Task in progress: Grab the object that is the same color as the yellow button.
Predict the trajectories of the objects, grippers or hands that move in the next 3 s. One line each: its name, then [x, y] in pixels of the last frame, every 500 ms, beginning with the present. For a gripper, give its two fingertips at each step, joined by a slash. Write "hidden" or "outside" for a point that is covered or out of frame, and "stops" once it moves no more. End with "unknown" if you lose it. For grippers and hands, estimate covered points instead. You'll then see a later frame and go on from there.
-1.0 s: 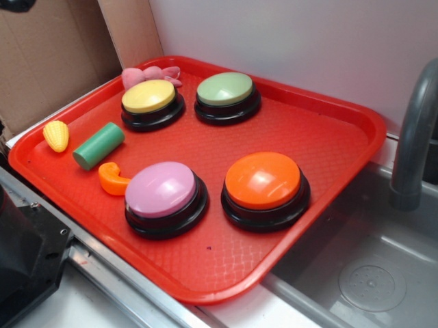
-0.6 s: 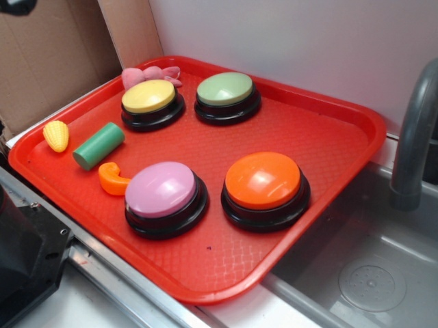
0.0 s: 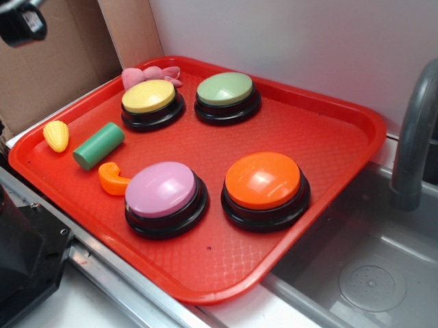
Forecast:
yellow toy corn: [56, 136] [56, 136] [56, 136] [56, 136] [58, 135] [53, 127] [63, 72]
robot's right gripper: outside/[35, 43] outside/[47, 93] [16, 127]/[65, 111] [41, 148]/[85, 132] [46, 149]/[85, 136] [50, 142]/[80, 133] [62, 85]/[93, 80]

